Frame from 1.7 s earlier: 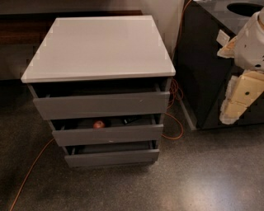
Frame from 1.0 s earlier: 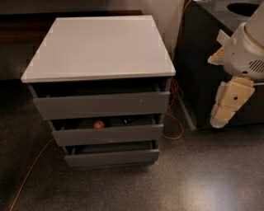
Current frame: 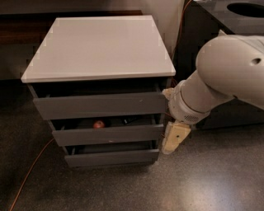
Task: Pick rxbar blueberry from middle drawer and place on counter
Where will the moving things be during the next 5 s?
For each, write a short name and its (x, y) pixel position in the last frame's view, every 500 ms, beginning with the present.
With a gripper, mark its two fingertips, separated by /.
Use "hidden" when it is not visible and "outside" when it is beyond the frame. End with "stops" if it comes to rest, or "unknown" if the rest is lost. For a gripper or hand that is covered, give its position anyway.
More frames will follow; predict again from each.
robot gripper: (163, 92)/(166, 152) (153, 101)/(153, 158) (142, 111)/(141, 160) (142, 111)/(140, 161) (139, 113)/(135, 161) (133, 116)/(129, 163) (128, 122)/(125, 166) (126, 125)/(124, 166) (124, 125)/(123, 164) (122, 124)/(123, 160) (122, 120)/(124, 155)

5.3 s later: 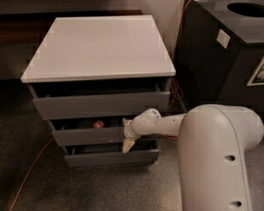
dark blue rxbar blueberry: (131, 119) (131, 119) (131, 119) (131, 122) (132, 126) (132, 129) (132, 129) (132, 132) (132, 134) stops
gray middle drawer: (108, 129) (108, 129) (108, 129) (108, 131) (108, 134) (107, 137) (107, 137) (107, 139) (107, 141) stops
red apple: (99, 126) (99, 126) (99, 126) (99, 130) (99, 135) (97, 136) (98, 138) (98, 141) (97, 143) (98, 145) (98, 147)
robot gripper: (123, 119)/(125, 152) (125, 120)/(125, 149) (125, 123)/(124, 142) (126, 128)/(125, 139) (126, 133)/(126, 144) (127, 137)/(127, 148) (127, 138)/(127, 149) (127, 141)/(127, 151) (127, 144)/(127, 154) (128, 145)/(127, 158) (128, 146)/(126, 167)

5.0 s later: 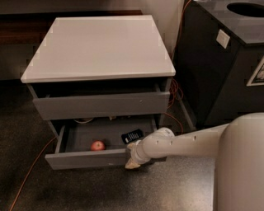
dark blue rxbar blueberry: (132, 136) (132, 136) (132, 136) (132, 136) (132, 136) (132, 137) (132, 137) (133, 141) (133, 144) (133, 148) (133, 149)
gray middle drawer: (107, 142) (107, 142) (107, 142) (107, 142) (107, 142) (107, 142) (107, 143) (108, 145) (108, 147) (108, 150) (108, 150)
red apple: (98, 147) (98, 147) (98, 147) (98, 147) (98, 147) (98, 147) (98, 147) (97, 151) (97, 154) (97, 160) (97, 161)
white bowl: (84, 115) (84, 115) (84, 115) (84, 115) (84, 115) (84, 115) (84, 116) (84, 119) (83, 122) (83, 125) (82, 126)
brown chip bag: (123, 110) (123, 110) (123, 110) (123, 110) (123, 110) (123, 111) (123, 111) (123, 114) (123, 117) (123, 120) (123, 121)
robot gripper: (128, 146)/(126, 167) (128, 144)/(126, 159) (127, 142)/(127, 152) (127, 141)/(127, 145) (127, 139)/(127, 143) (127, 141)/(127, 145) (127, 143)/(127, 147) (127, 148)/(127, 152) (127, 151)/(127, 155) (128, 155)/(128, 159) (130, 156)/(130, 159)

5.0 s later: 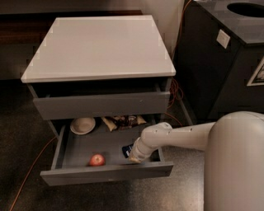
dark blue rxbar blueberry: (133, 149) (133, 149) (133, 149) (133, 149) (133, 150) (133, 150) (133, 150) (134, 151) (133, 152) (134, 146) (134, 140)
robot gripper: (130, 156)/(130, 159) (130, 151)/(130, 158) (133, 139)/(132, 162) (133, 135)/(133, 162) (133, 135)/(135, 163) (134, 136)/(136, 162) (134, 138)/(136, 162) (135, 143)/(136, 159) (135, 148)/(136, 156) (136, 142)/(136, 151) (136, 135)/(135, 145)

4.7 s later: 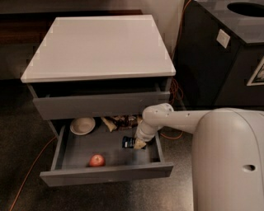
dark blue rxbar blueberry: (134, 143) (133, 138) (131, 132) (129, 126) (128, 116) (127, 104) (125, 87) (122, 70) (120, 61) (120, 57) (121, 60)
robot gripper: (136, 138)/(136, 148) (136, 133)/(135, 144) (133, 125)/(133, 138) (131, 118)/(131, 132) (130, 109)/(131, 124) (129, 96)/(131, 111) (127, 80)/(129, 94) (124, 63)/(126, 77) (121, 54)/(124, 67) (121, 50)/(123, 64) (120, 48)/(123, 66)

